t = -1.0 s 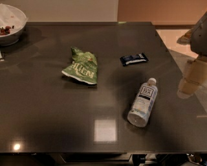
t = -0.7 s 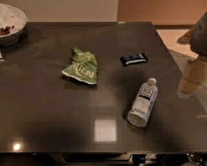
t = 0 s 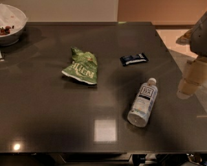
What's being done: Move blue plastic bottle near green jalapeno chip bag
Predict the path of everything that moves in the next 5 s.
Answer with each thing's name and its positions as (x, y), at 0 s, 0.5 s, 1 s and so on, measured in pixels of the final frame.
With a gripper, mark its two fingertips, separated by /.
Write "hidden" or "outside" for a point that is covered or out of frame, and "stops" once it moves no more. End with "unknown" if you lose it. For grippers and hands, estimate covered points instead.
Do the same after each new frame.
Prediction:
clear plastic tea bottle with blue label: (143, 103) (143, 103) (143, 103) (143, 102) (141, 100) (139, 98) (137, 95) (135, 92) (108, 82) (105, 82) (102, 83)
robot gripper: (176, 42)/(180, 98) (154, 50)/(172, 105) (136, 62)/(165, 112) (126, 75)/(158, 116) (127, 86)/(151, 112) (128, 93)/(146, 109) (127, 91)/(143, 106) (126, 88)/(141, 103) (98, 76)/(110, 89) (91, 69)/(110, 92) (83, 63)/(110, 94)

